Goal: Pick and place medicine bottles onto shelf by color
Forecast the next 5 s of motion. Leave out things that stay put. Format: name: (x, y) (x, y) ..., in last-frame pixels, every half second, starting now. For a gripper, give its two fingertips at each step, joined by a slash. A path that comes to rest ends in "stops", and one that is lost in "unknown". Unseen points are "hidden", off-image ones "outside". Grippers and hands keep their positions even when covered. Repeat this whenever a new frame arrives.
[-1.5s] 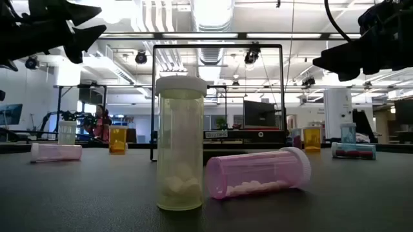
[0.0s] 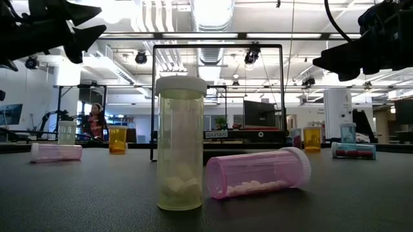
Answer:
left gripper: (106, 28)/(102, 10) (106, 28)/(102, 10) (106, 28)/(102, 10) (106, 28)/(102, 10) (106, 28)/(102, 10) (106, 28)/(102, 10) (106, 28)/(102, 10) (106, 28)/(102, 10) (106, 27)/(101, 9) (109, 24)/(106, 8) (126, 51)/(133, 40)

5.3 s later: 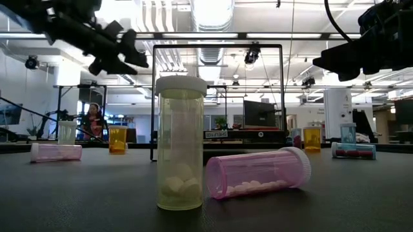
orange pill bottle: (117, 140) (117, 140) (117, 140) (117, 140) (117, 140) (117, 140) (117, 140) (117, 140) (117, 139) (141, 119) (163, 119)
left gripper: (137, 73)/(148, 66) (141, 104)/(156, 100) (119, 123)/(139, 119) (114, 121)/(134, 117) (108, 126)/(133, 122) (104, 134)/(131, 131) (104, 140)/(129, 138) (108, 140)/(127, 139) (110, 139)/(128, 137) (134, 116)/(150, 117) (157, 116)/(172, 116)

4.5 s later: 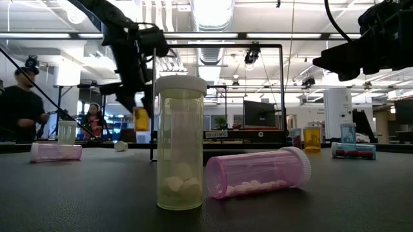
orange pill bottle: (141, 119) (163, 119) (185, 118) (204, 117) (208, 119) (210, 121) stops
left gripper: (134, 116)/(150, 117) (157, 116)/(172, 116) (179, 116)/(194, 115) (199, 117)/(214, 115) (205, 119)/(219, 117) (207, 121)/(221, 119) stops

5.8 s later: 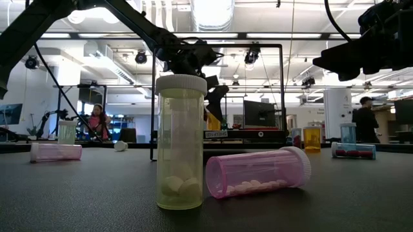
pale green pill bottle: (67, 137) (67, 137) (67, 137) (67, 137) (67, 137) (67, 137) (67, 137) (67, 137) (67, 137) (81, 132) (109, 126)
left gripper: (204, 123)/(223, 122) (186, 120)/(206, 117) (168, 116)/(189, 113) (145, 115)/(167, 112) (111, 118)/(136, 115) (82, 123)/(114, 122) (53, 133)/(92, 136) (50, 135)/(92, 137) (57, 135)/(82, 137) (73, 129)/(92, 131) (102, 122)/(118, 123)

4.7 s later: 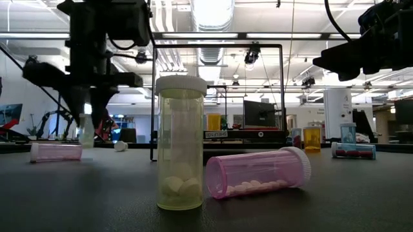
pale green pill bottle: (86, 131) (124, 123) (162, 116) hidden hidden (201, 121) (202, 122) (202, 122) (199, 122) (202, 121) (203, 121)
left gripper: (79, 127)/(96, 128) (117, 119)/(132, 120) (156, 110)/(169, 111) (176, 111)/(190, 111) (190, 111)/(205, 111) (194, 116)/(208, 115) (195, 117)/(208, 117) (195, 118)/(208, 117) (192, 118)/(205, 117) (194, 117)/(208, 116) (196, 117)/(209, 116)

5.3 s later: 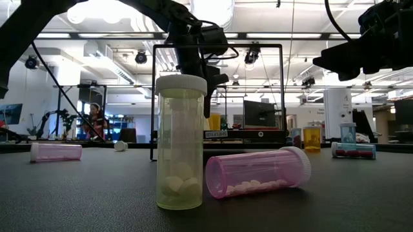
left gripper: (194, 119)/(207, 118) (194, 119)/(208, 118) (194, 119)/(208, 119) (196, 120)/(209, 119) (199, 121)/(212, 120) (203, 120)/(216, 119) (204, 121)/(217, 120) (205, 122)/(217, 121) (205, 122)/(218, 122) (190, 111)/(201, 109) (172, 97)/(179, 92)

